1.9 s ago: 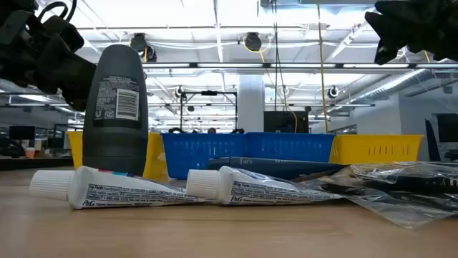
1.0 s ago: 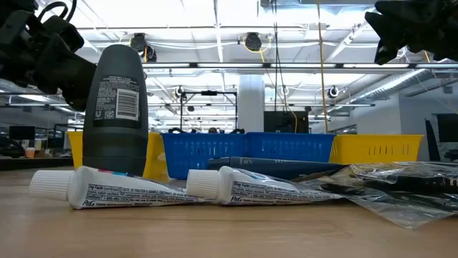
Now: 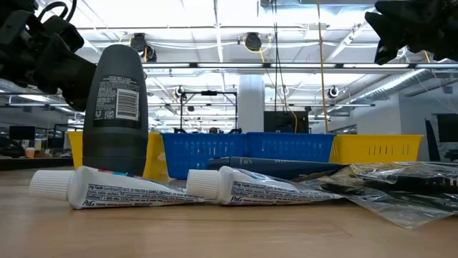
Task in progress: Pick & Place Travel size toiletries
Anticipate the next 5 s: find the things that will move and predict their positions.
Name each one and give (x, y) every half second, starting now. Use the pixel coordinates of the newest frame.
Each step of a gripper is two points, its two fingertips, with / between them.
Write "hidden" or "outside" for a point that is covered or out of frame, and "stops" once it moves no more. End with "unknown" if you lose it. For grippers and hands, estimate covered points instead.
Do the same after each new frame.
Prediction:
dark blue Dove tube: hidden hidden hidden hidden hidden hidden hidden hidden hidden (276, 145) (261, 109)
robot's left gripper: (119, 89)/(108, 74) (121, 87)/(110, 71) (126, 62)/(117, 43) (130, 73)/(131, 60) (133, 74)/(133, 60) (133, 73)/(133, 58) (133, 73)/(133, 58) (133, 73)/(133, 59) (133, 74)/(132, 60) (133, 74)/(132, 60) (136, 62)/(133, 46)
robot's right gripper: (374, 19)/(366, 26) (376, 11)/(367, 19) (367, 8)/(361, 16) (314, 66)/(315, 69) (283, 91)/(288, 94) (283, 100)/(290, 102) (284, 115)/(291, 116) (282, 126)/(289, 127) (282, 125)/(285, 126) (282, 123)/(282, 123) (267, 85)/(267, 85)

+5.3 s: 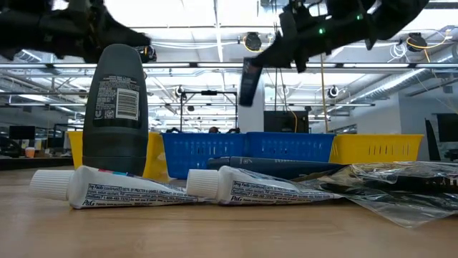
dark blue Dove tube: (250, 81) (246, 59) (243, 41) (243, 40) (242, 44) (240, 57) hidden hidden hidden hidden hidden
robot's left gripper: (154, 56)/(153, 40) (206, 56)/(209, 43) (240, 63)/(246, 50) (245, 68)/(250, 55) (247, 63)/(248, 57) (229, 97)/(232, 92) (195, 139)/(198, 134) (192, 142)/(200, 132) (210, 125)/(216, 113) (218, 115)/(222, 101) (219, 114)/(222, 100)
robot's right gripper: (253, 58)/(253, 58) (248, 27)/(248, 27) (249, 17)/(249, 17) (250, 16)/(250, 16) (250, 16)/(250, 16) (255, 13)/(255, 15) (263, 16)/(263, 19) (264, 20)/(264, 23) (271, 26)/(269, 31) (307, 45)/(300, 52) (323, 86)/(314, 90)

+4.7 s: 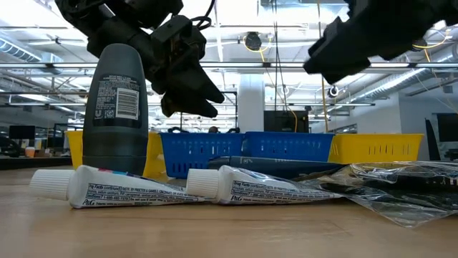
dark blue tube with white text: (276, 168) (276, 168) (276, 168) (271, 170) (259, 172) (254, 167) (247, 160) (238, 127) (243, 43) (255, 21) (255, 22)
robot's left gripper: (218, 115)/(222, 101) (219, 114)/(222, 100) (219, 114)/(222, 100) (219, 114)/(222, 100) (219, 114)/(222, 101) (219, 114)/(222, 101) (219, 114)/(222, 101) (221, 111)/(224, 98) (237, 85)/(240, 67) (246, 59)/(247, 39) (250, 39)/(250, 17)
robot's right gripper: (320, 58)/(312, 64) (314, 99)/(299, 103) (325, 120)/(298, 124) (311, 156)/(294, 156) (308, 193)/(290, 188) (302, 194)/(291, 190) (296, 170)/(295, 170) (283, 133)/(283, 133) (280, 50)/(280, 50) (281, 32)/(281, 32) (280, 34)/(280, 34)

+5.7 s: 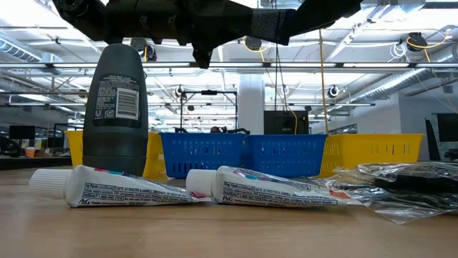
dark blue tube with white text: (255, 24) (236, 51) (216, 79) (197, 107) hidden hidden hidden hidden hidden hidden hidden
robot's left gripper: (250, 23)/(249, 12) (245, 40)/(243, 30) (202, 91)/(204, 86) (193, 102)/(195, 98) (189, 104)/(196, 96) stops
robot's right gripper: (280, 35)/(280, 35) (290, 48)/(289, 48) (296, 54)/(294, 56) (293, 51)/(292, 53) (293, 51)/(292, 53) (315, 40)/(308, 47) (424, 13)/(400, 32) (451, 68)/(422, 82) outside outside outside

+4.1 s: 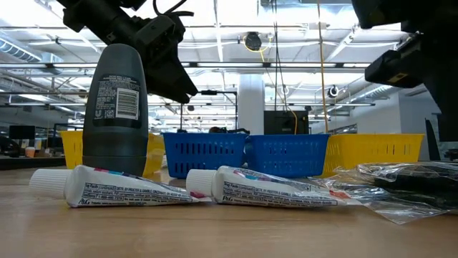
black hairbrush in plastic wrap: (415, 177) (415, 177) (415, 177) (415, 172) (413, 160) (401, 144) (353, 100) (313, 71) (286, 64) (260, 58) (251, 60)
robot's left gripper: (191, 102)/(196, 93) (190, 102)/(195, 94) (190, 102)/(195, 94) (190, 102)/(195, 94) (190, 102)/(195, 94) (190, 102)/(195, 94) (191, 101)/(197, 93) (216, 66)/(219, 47) (223, 55)/(228, 30) (228, 49)/(233, 23) (237, 55)/(243, 29)
robot's right gripper: outside outside outside outside outside outside (411, 119)/(411, 119) (327, 94)/(327, 94) (289, 81)/(289, 81) (279, 78)/(279, 78) (278, 80)/(278, 80)

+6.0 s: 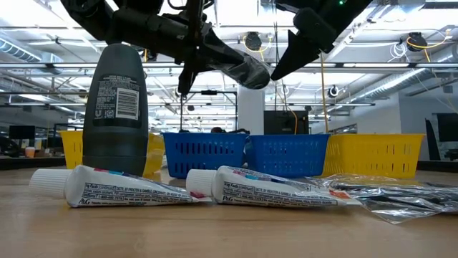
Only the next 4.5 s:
black hairbrush in plastic wrap: (241, 68) (214, 71) (149, 79) (138, 91) (131, 99) (131, 100) hidden hidden hidden hidden
robot's left gripper: (241, 62)/(241, 61) (216, 65)/(216, 64) (149, 74)/(149, 74) (131, 87)/(131, 87) (133, 98)/(133, 98) (127, 109)/(127, 109) (120, 114)/(119, 114) (121, 114)/(117, 114) (144, 87)/(141, 86) (154, 100)/(157, 101)

